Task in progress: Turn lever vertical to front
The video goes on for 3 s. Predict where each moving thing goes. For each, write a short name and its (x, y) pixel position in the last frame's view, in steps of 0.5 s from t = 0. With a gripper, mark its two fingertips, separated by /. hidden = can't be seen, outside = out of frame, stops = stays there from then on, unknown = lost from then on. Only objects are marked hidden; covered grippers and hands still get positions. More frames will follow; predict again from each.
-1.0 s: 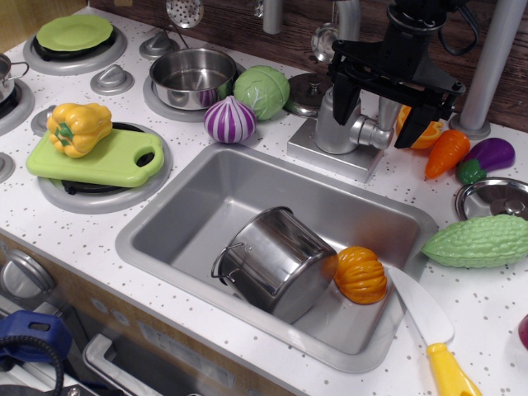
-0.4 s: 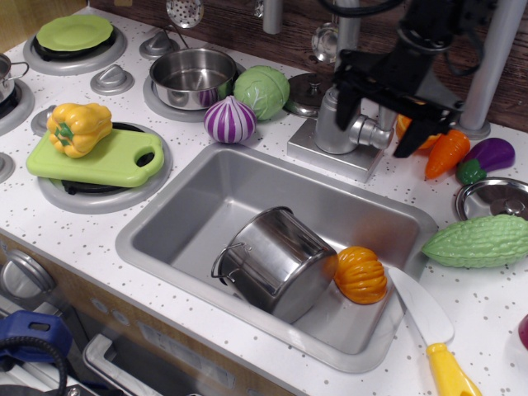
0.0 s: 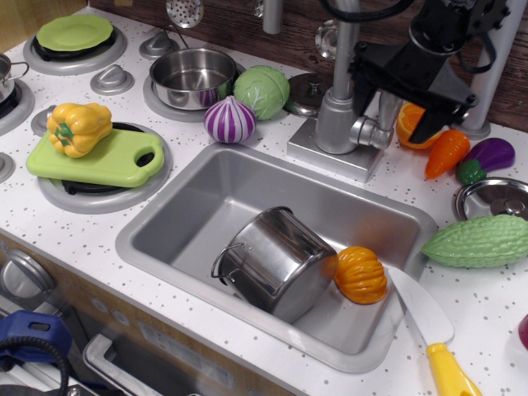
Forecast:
silver faucet lever: (387, 115) (387, 115) (387, 115) (386, 117) (381, 128) stops
black robot gripper: (358, 116)/(414, 143) (366, 93)/(422, 117) (370, 92)/(408, 110) (377, 100)/(400, 110) (370, 120)/(389, 125) (371, 118)/(390, 123) (371, 117)/(391, 121)

